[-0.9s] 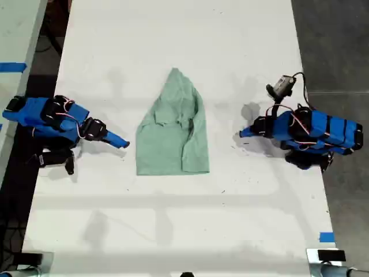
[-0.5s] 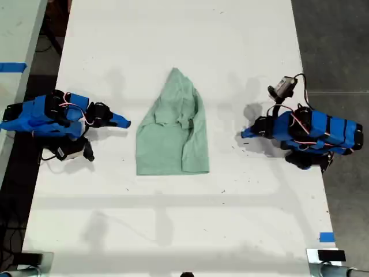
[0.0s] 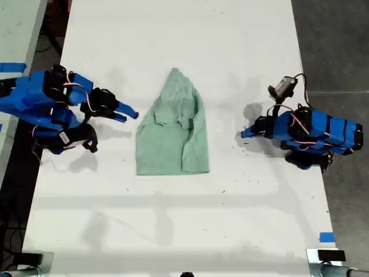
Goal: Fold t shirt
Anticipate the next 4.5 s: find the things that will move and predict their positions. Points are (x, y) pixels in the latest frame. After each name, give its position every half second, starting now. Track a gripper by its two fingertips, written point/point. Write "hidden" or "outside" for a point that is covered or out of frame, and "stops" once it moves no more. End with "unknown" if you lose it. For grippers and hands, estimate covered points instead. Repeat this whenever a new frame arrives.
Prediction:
robot's left gripper: (129, 121)/(134, 120) (140, 147)/(149, 147) (140, 151)/(147, 151) (138, 148)/(138, 148) (142, 145)/(143, 145) (165, 142)/(165, 142) (180, 146)/(192, 147) (177, 139)/(188, 141) (151, 123)/(151, 123) (131, 129)/(131, 129)

